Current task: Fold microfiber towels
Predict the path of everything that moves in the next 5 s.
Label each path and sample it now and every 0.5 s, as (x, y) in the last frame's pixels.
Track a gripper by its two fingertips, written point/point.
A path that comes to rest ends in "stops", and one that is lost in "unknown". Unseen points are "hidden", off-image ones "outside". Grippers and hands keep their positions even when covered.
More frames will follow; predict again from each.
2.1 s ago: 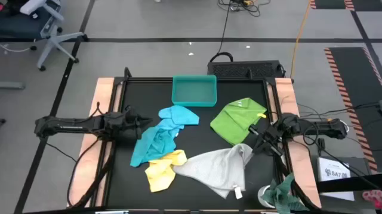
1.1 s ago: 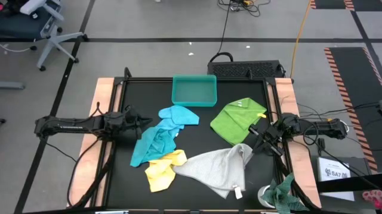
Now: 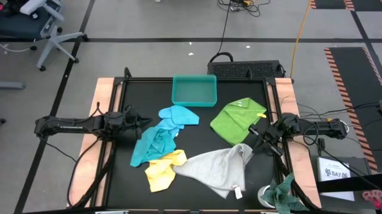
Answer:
robot's left gripper: (153, 120)/(153, 121) (153, 120)/(153, 121) (153, 117)/(154, 118) (151, 109)/(151, 110) (158, 107)/(158, 107) (174, 107)/(174, 108) (178, 109)/(178, 109) (188, 138)/(188, 138) (184, 150)/(184, 150) (179, 172)/(179, 172) (172, 168)/(174, 168)
robot's right gripper: (252, 153)/(252, 153) (249, 150)/(249, 150) (239, 127)/(239, 127) (241, 120)/(241, 120) (237, 119)/(237, 119) (233, 125)/(233, 125) (257, 138)/(257, 138) (256, 133)/(256, 133) (253, 130)/(253, 130) stops

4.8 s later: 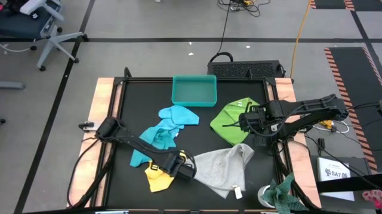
robot's left gripper: (172, 169)/(173, 169) (171, 167)/(175, 168) (171, 167)/(177, 169) (172, 170)/(178, 171) (171, 168)/(177, 169) (174, 171)/(176, 171) (178, 167)/(179, 167) (179, 165)/(179, 165) (180, 163)/(180, 163) (187, 153)/(187, 153) (200, 148)/(200, 148)
robot's right gripper: (252, 130)/(252, 130) (251, 130)/(251, 130) (251, 130)/(251, 130) (252, 130)/(252, 130) (252, 130)/(252, 130) (252, 131)/(252, 131) (265, 146)/(265, 146) (248, 175)/(248, 175) (253, 177)/(253, 177) (251, 178)/(252, 177) (251, 179)/(252, 177)

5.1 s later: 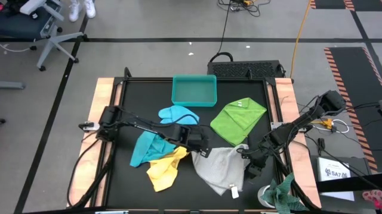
white waffle towel: (222, 166) (222, 165) (223, 163) (223, 163) (223, 163) (218, 157) (213, 150) (209, 144) stops
robot's left gripper: (201, 147)/(201, 147) (195, 139)/(195, 139) (194, 144)/(194, 144) (194, 142)/(194, 142) (194, 142)/(194, 142) (194, 141)/(194, 141) (194, 135)/(194, 135) (185, 119)/(185, 119) (185, 117)/(185, 117) (185, 118)/(185, 118) (185, 120)/(185, 120)
robot's right gripper: (251, 179)/(252, 177) (238, 173)/(237, 171) (221, 146)/(221, 146) (226, 129)/(226, 129) (238, 132)/(238, 132) (240, 131)/(240, 131) (228, 130)/(228, 130) (227, 135)/(227, 135) (223, 154)/(223, 153) (211, 171)/(209, 167) (209, 173)/(207, 169)

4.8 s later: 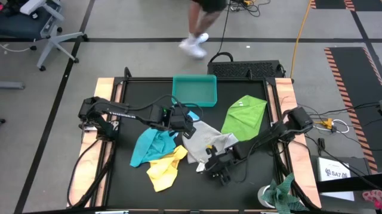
white waffle towel: (208, 144) (208, 144) (208, 144) (208, 144) (208, 144) (210, 143) (215, 134) (215, 115) (216, 107) (211, 117) (213, 134)
robot's left gripper: (185, 120)/(185, 120) (185, 120)/(185, 120) (185, 121)/(185, 121) (185, 121)/(185, 121) (185, 121)/(186, 121) (185, 123)/(185, 123) (184, 116)/(184, 116) (178, 92)/(178, 92) (178, 87)/(178, 87) (175, 112)/(175, 112) (178, 147)/(178, 147)
robot's right gripper: (209, 173)/(208, 169) (206, 172)/(205, 168) (208, 174)/(206, 170) (208, 172)/(207, 168) (208, 169)/(208, 169) (217, 137)/(217, 137) (231, 109)/(231, 109) (240, 86)/(240, 86) (245, 83)/(245, 83) (235, 111)/(235, 111) (238, 146)/(238, 146)

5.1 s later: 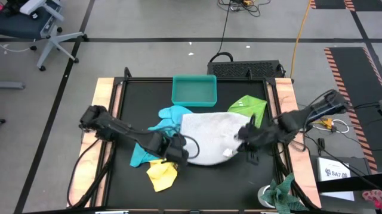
white waffle towel: (214, 137) (214, 150) (215, 160) (216, 158) (217, 151) (216, 146) (216, 144) stops
robot's left gripper: (177, 152)/(177, 152) (181, 176)/(181, 176) (181, 186)/(181, 187) (182, 171)/(182, 171) (188, 150)/(188, 150) (181, 135)/(181, 135) (184, 126)/(184, 126) (183, 124)/(183, 124) (182, 120)/(183, 121) (182, 121)/(184, 123) (187, 132)/(189, 135)
robot's right gripper: (238, 152)/(238, 152) (239, 181)/(239, 181) (249, 192)/(249, 192) (251, 182)/(251, 182) (249, 163)/(249, 163) (256, 147)/(256, 147) (257, 142)/(257, 142) (257, 135)/(257, 135) (254, 136)/(255, 135) (244, 140)/(246, 137) (238, 155)/(238, 154)

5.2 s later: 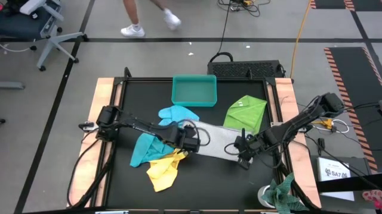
white waffle towel: (216, 141) (216, 141) (215, 141) (215, 141) (215, 141) (215, 141) (211, 152) (205, 158) (202, 161) stops
yellow cloth: (165, 169) (165, 169) (146, 171) (134, 171) stops
teal cloth: (152, 146) (152, 146) (140, 143) (137, 141) stops
robot's left gripper: (183, 137)/(185, 140) (170, 157)/(170, 157) (150, 158)/(150, 158) (160, 157)/(160, 157) (186, 143)/(186, 143) (184, 148)/(184, 148) (178, 167)/(179, 167) (172, 176)/(173, 176) (170, 175)/(170, 176) (174, 166)/(174, 166) (177, 158)/(177, 158)

